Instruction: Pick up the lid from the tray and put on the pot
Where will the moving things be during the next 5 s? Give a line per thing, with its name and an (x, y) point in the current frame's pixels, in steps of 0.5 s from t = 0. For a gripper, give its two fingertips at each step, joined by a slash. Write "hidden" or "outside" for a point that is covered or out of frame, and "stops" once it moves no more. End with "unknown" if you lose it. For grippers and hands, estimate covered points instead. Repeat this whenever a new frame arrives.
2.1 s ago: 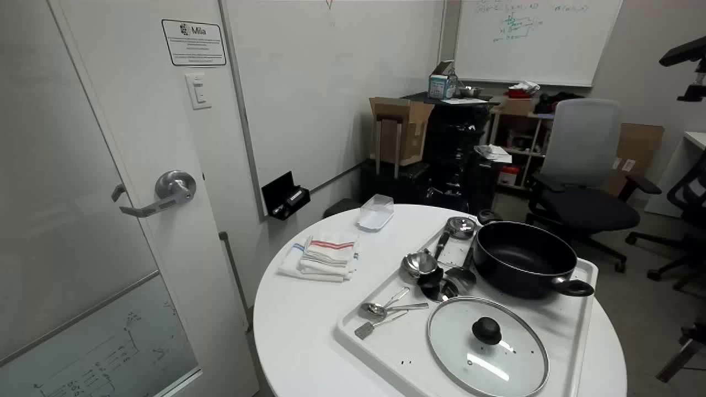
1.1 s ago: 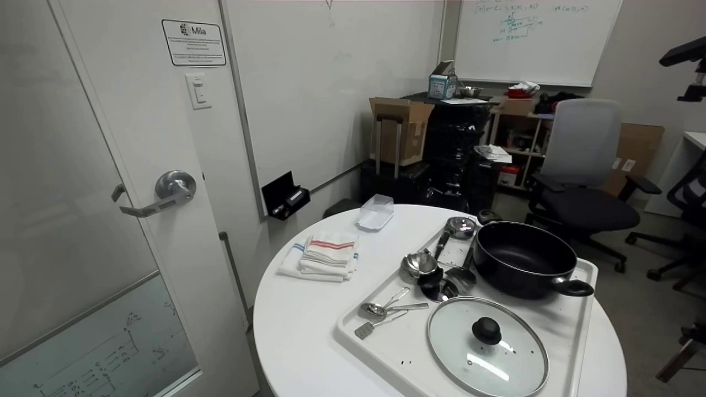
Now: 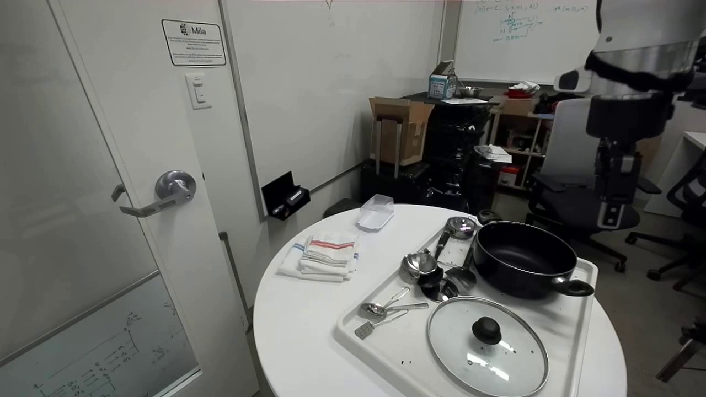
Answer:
glass lid with black knob: (488, 345) (488, 345) (488, 345) (488, 345) (488, 345) (488, 345) (487, 345) (487, 346) (492, 342) (504, 325) (513, 291)
gripper: (597, 198)/(603, 224) (553, 239)/(555, 267) (520, 264)/(521, 294) (503, 285)/(501, 315) (494, 302)/(492, 333) (488, 313)/(486, 345) (483, 321)/(482, 339) (482, 320)/(480, 337) (484, 316)/(484, 334) (497, 300)/(497, 317) (507, 264)/(504, 279)

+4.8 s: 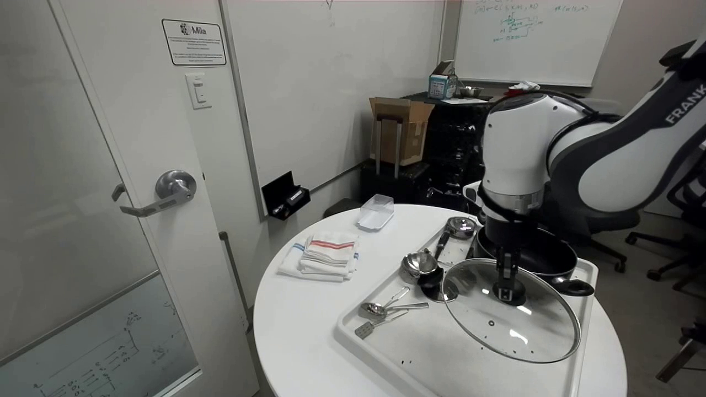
glass lid with black knob: (512, 309) (516, 264) (520, 251) (525, 241) (528, 233) (525, 235) (524, 237) (526, 238) (527, 241) stops
gripper: (504, 281)/(503, 297) (514, 241)/(508, 251) (532, 224)/(521, 231) (536, 215)/(523, 220) (532, 216)/(517, 219) (530, 218)/(514, 221) (529, 224)/(514, 226) (531, 225)/(515, 228) (534, 226)/(518, 228) stops

